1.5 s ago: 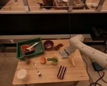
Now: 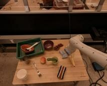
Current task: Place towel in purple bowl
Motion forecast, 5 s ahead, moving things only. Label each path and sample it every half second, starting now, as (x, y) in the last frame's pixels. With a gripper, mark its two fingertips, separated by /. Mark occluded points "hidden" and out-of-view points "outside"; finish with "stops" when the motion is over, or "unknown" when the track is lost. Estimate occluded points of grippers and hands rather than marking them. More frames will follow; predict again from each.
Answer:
small gray-blue towel: (64, 54) (64, 54) (64, 54) (64, 54) (64, 54) (64, 54) (64, 53) (61, 47) (54, 43) (51, 42) (50, 43)
robot's right gripper: (71, 57)/(65, 48) (71, 57)/(65, 48) (68, 56)/(64, 47) (67, 57)/(63, 48) (66, 57)/(62, 50) (64, 55)/(63, 54) (64, 53)/(64, 52) (61, 48)/(61, 47) (54, 44)/(53, 43) (50, 43)/(48, 41) (52, 44)/(46, 39)

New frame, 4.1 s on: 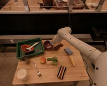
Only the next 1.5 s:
small gray-blue towel: (52, 42) (51, 42) (49, 43) (48, 43)
robot's right gripper: (53, 43)/(52, 43) (50, 43)/(48, 41) (52, 45)/(46, 39) (53, 45)/(46, 40)

